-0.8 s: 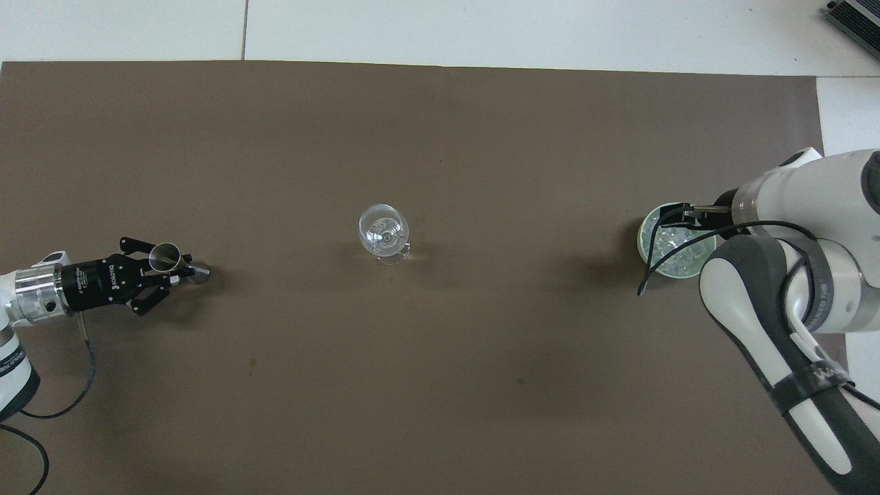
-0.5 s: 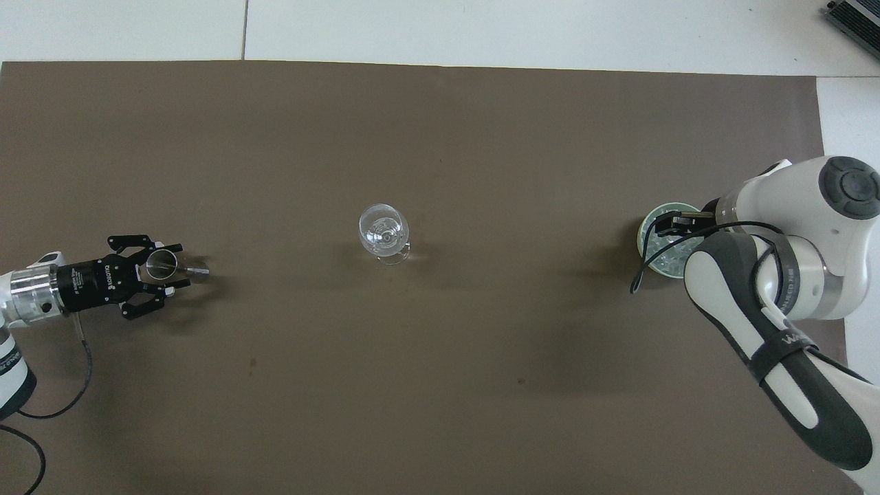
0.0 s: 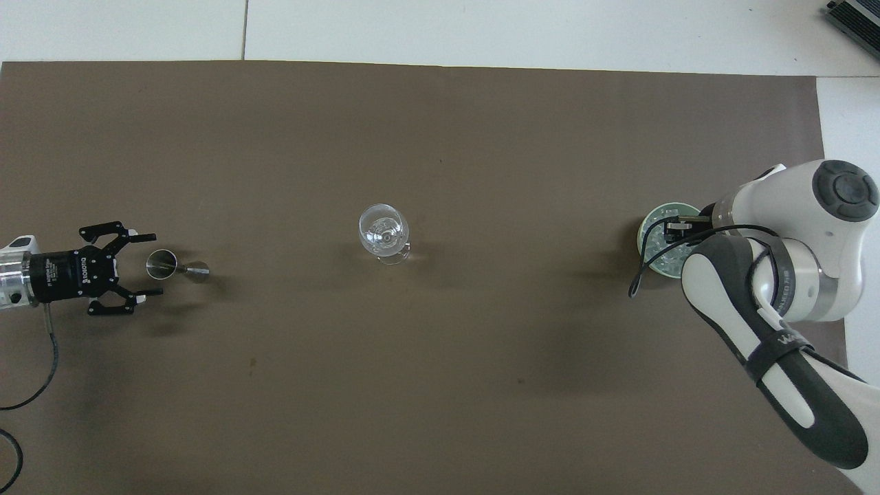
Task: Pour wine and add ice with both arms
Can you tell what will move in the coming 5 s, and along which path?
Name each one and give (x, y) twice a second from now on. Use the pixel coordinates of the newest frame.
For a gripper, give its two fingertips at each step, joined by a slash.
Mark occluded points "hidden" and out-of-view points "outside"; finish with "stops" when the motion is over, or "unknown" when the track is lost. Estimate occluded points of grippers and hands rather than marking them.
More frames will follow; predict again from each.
clear ice cube: hidden (683, 220) (659, 215) (561, 207) (479, 201) (392, 210) (382, 222) (381, 226) stops
robot's left gripper: (159, 242)/(166, 290) (127, 242)/(129, 294) (101, 243)/(97, 295) (70, 233)/(58, 284) (44, 218)/(21, 267) (10, 213)/outside (20, 203)/outside (56, 203)/outside (93, 223)/(20, 227) (97, 230)/(21, 236) (125, 246)/(49, 253)
robot's right gripper: (688, 239)/(669, 237) (705, 223)/(687, 221) (658, 215)/(638, 211) (560, 209)/(544, 196) (453, 202)/(442, 182) (403, 213)/(392, 194) (389, 233)/(377, 216) (395, 236)/(382, 218) (401, 235)/(383, 210) (520, 239)/(475, 195) (670, 257)/(607, 229)

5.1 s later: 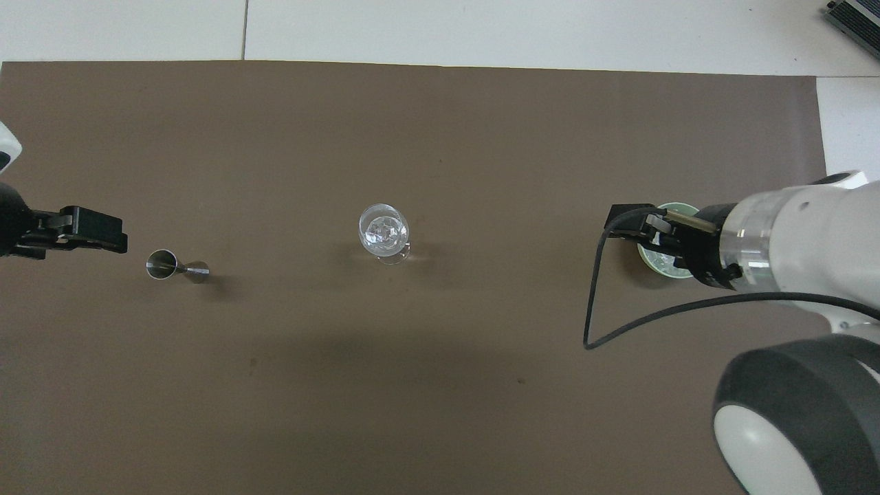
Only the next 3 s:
robot's left gripper: (126, 247)/(50, 254) (125, 248)/(49, 252) (125, 244)/(50, 249) (123, 233)/(47, 238) (143, 213)/(70, 216) (152, 225)/(81, 228) (143, 230)/(71, 230)
robot's right gripper: (686, 257)/(621, 230) (816, 252)/(730, 245) (823, 224)/(741, 216) (810, 257)/(730, 249) (817, 254)/(736, 247) (831, 254)/(750, 245) (833, 249)/(752, 239)

